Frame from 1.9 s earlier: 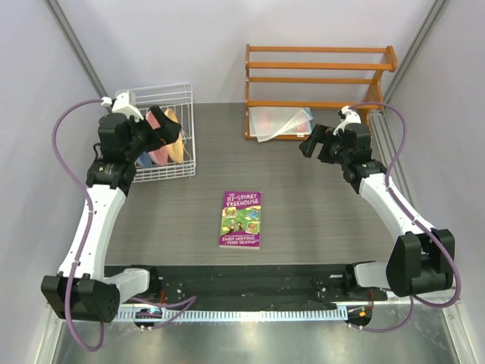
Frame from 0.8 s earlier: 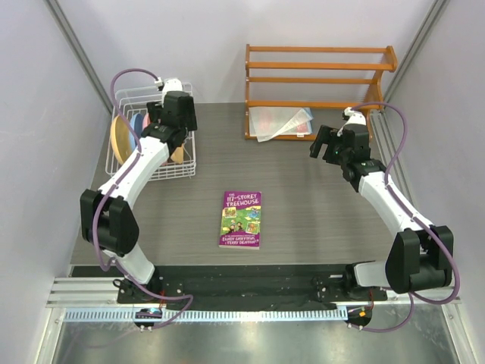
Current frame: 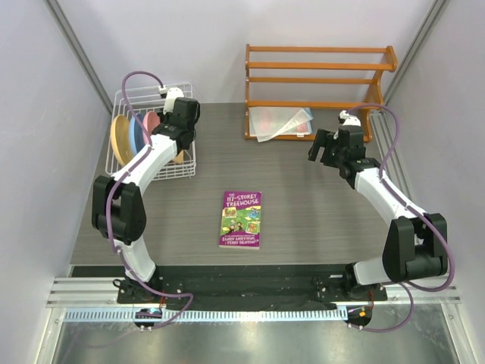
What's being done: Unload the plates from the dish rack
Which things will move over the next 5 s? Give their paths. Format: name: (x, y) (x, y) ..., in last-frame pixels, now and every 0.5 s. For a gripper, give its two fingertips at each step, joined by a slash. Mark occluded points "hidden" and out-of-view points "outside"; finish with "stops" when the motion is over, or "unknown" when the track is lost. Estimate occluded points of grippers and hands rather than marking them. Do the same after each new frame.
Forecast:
light orange plate: (174, 136) (171, 134) (167, 120) (204, 116) (241, 142) (251, 149) (280, 161) (287, 174) (290, 180) stops
robot's left gripper: (164, 131)/(164, 130) (163, 131)/(163, 131) (159, 120)/(159, 120) (176, 112)/(176, 112) (215, 140)/(215, 140) (223, 146)/(223, 146) (189, 143)/(218, 143) (151, 140)/(180, 134) (148, 141)/(175, 135) (139, 141)/(162, 135) (142, 140)/(154, 137)
robot's right gripper: (310, 152)/(333, 157) (309, 154)/(332, 159) (308, 154)/(330, 159) (290, 149)/(307, 153) (264, 152)/(279, 155) (273, 156)/(274, 156) (304, 168)/(304, 168) (313, 184)/(314, 184) (314, 186)/(326, 190) (320, 174)/(334, 178) (320, 174)/(334, 178)

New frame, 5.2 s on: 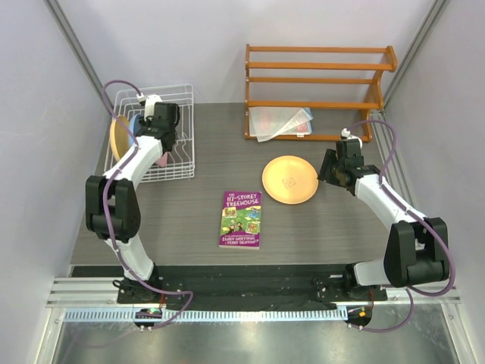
pink plate: (156, 140) (157, 132) (157, 124) (206, 131) (250, 156) (254, 158) (281, 163) (287, 175) (289, 179) stops
robot's left gripper: (146, 140)/(151, 139) (146, 139)/(148, 138) (138, 128)/(141, 128) (194, 138)/(196, 138) (231, 160)/(233, 159) (227, 162)/(241, 159) (186, 152)/(213, 149) (148, 144)/(176, 139) (137, 144)/(164, 138) (125, 144)/(149, 138) (134, 140)/(140, 138)
robot's right gripper: (320, 175)/(333, 179) (318, 179)/(331, 183) (317, 178)/(331, 182) (293, 163)/(306, 166) (273, 159)/(285, 163) (277, 162)/(277, 162) (310, 173)/(310, 173) (314, 181)/(317, 182) (312, 175)/(327, 179) stops

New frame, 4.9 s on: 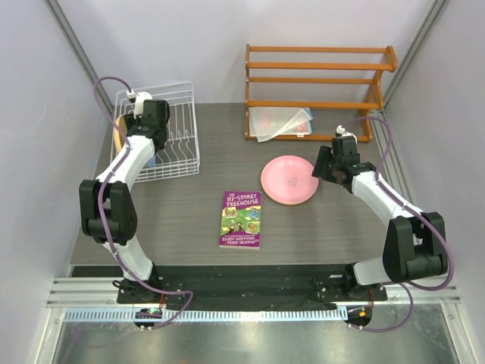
blue plate: (144, 140) (145, 140) (147, 142) (150, 147) (148, 143) (146, 138) (146, 123) (220, 138) (250, 147) (256, 149) (263, 159)
light orange plate: (127, 142) (127, 143) (130, 144) (133, 149) stops
white wire dish rack: (155, 132) (156, 134) (159, 137) (162, 142) stops
robot's left gripper: (130, 139)/(142, 136) (133, 142)/(134, 142) (134, 140)/(134, 140) (135, 143)/(135, 143) (136, 144)/(136, 144) (137, 140)/(137, 140) (137, 130)/(137, 130) (208, 137)/(208, 137) (229, 149)/(229, 149) (233, 152)/(233, 152) (223, 155)/(243, 154)
robot's right gripper: (314, 172)/(329, 176) (312, 173)/(327, 178) (311, 174)/(326, 178) (311, 173)/(325, 177) (310, 173)/(325, 177) (309, 173)/(323, 177) (304, 171)/(319, 175) (285, 158)/(297, 162) (276, 161)/(286, 165) (276, 161)/(279, 162) (287, 165)/(288, 165)

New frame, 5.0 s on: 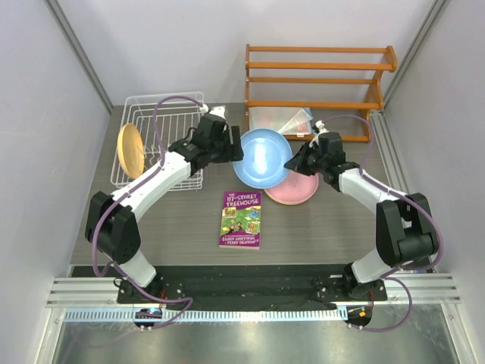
blue plate: (262, 158) (285, 170) (292, 174) stops
light orange plate: (131, 150) (131, 150) (131, 150) (131, 150) (131, 150) (134, 148) (132, 143) (129, 138) (138, 122) (209, 128) (248, 143)
robot's left gripper: (223, 155)/(243, 154) (170, 136)/(199, 134) (134, 134)/(163, 128) (116, 138)/(144, 130) (113, 148)/(135, 141) (119, 149)/(122, 149) (120, 149)/(120, 149) (120, 142)/(120, 142) (121, 131)/(121, 131) (195, 134)/(195, 134) (227, 150)/(228, 150)
robot's right gripper: (287, 165)/(288, 165) (311, 178)/(311, 178) (313, 180)/(317, 181) (315, 168)/(330, 172) (313, 171)/(328, 176) (310, 174)/(324, 178) (309, 174)/(323, 178) (307, 174)/(321, 178) (308, 172)/(322, 176) (291, 164)/(305, 167) (271, 155)/(283, 158)

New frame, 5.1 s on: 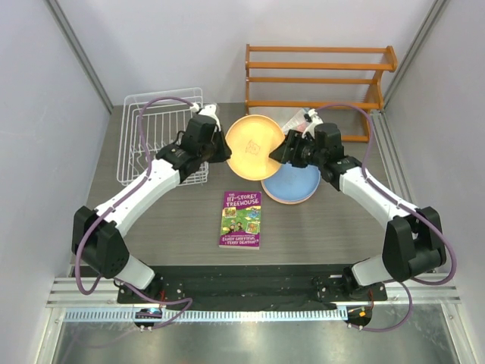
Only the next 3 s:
light orange plate: (255, 147) (262, 152) (281, 161) (289, 167) (292, 175) stops
robot's left gripper: (229, 151)/(230, 151) (213, 152)/(238, 149) (187, 145)/(215, 143) (180, 145)/(209, 144) (180, 145)/(209, 144) (179, 146)/(209, 145) (175, 164)/(204, 162)
robot's right gripper: (271, 155)/(282, 157) (284, 159)/(284, 159) (314, 171)/(314, 171) (314, 174)/(315, 175) (309, 175)/(321, 178) (323, 164)/(342, 168) (324, 175)/(348, 178)

